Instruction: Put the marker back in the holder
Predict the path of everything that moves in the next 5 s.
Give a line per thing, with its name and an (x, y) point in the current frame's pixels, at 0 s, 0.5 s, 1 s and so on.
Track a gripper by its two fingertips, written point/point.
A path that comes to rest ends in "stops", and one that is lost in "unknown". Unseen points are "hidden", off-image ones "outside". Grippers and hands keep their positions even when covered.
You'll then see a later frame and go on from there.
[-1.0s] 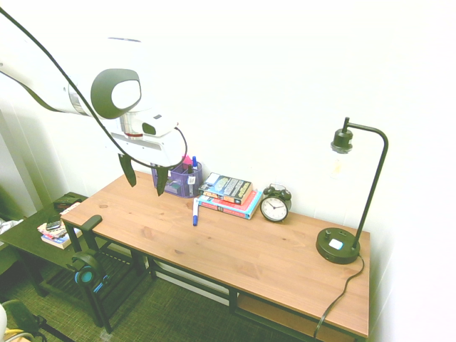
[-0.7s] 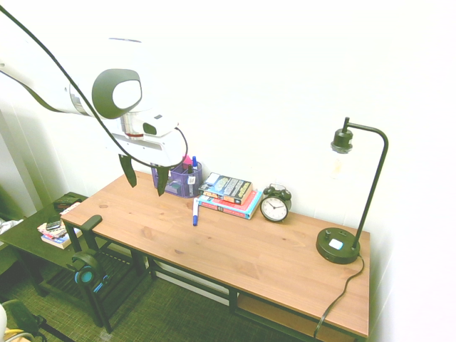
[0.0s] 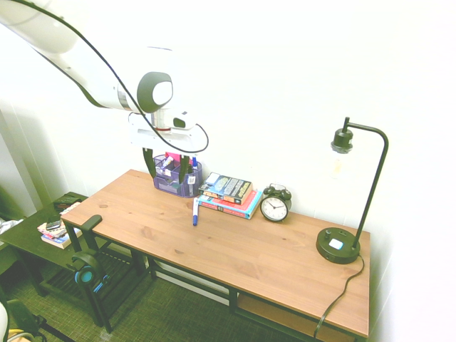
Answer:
white marker with blue cap: (195, 212) (195, 212) (195, 212) (195, 212) (195, 212) (196, 211) (199, 208) (201, 205) (188, 174) (172, 148) (158, 138)
dark paperback book: (225, 188) (225, 188) (225, 188) (225, 188) (225, 188) (227, 188) (231, 190) (235, 191) stops
gripper: (180, 181)/(155, 175) (196, 192)/(173, 188) (206, 203)/(184, 200) (210, 214)/(189, 210) (212, 215)/(191, 211) (209, 216)/(192, 214) (201, 215)/(196, 214) (201, 208)/(199, 207) (188, 177)/(186, 176) (176, 147)/(174, 146) (150, 144)/(148, 144)

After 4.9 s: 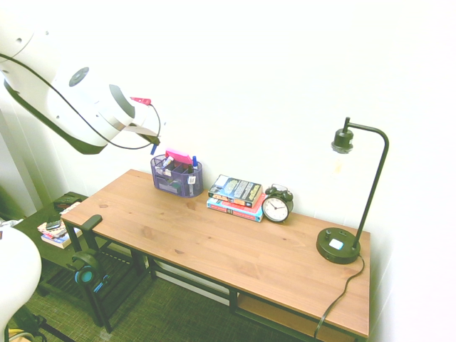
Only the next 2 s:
white marker with blue cap: (158, 138) (158, 140) (162, 145) (160, 152) (159, 159)
gripper: (153, 142)/(152, 142) (160, 142)/(158, 141) (160, 147)/(159, 146) (158, 153)/(157, 153) (160, 153)/(157, 153)

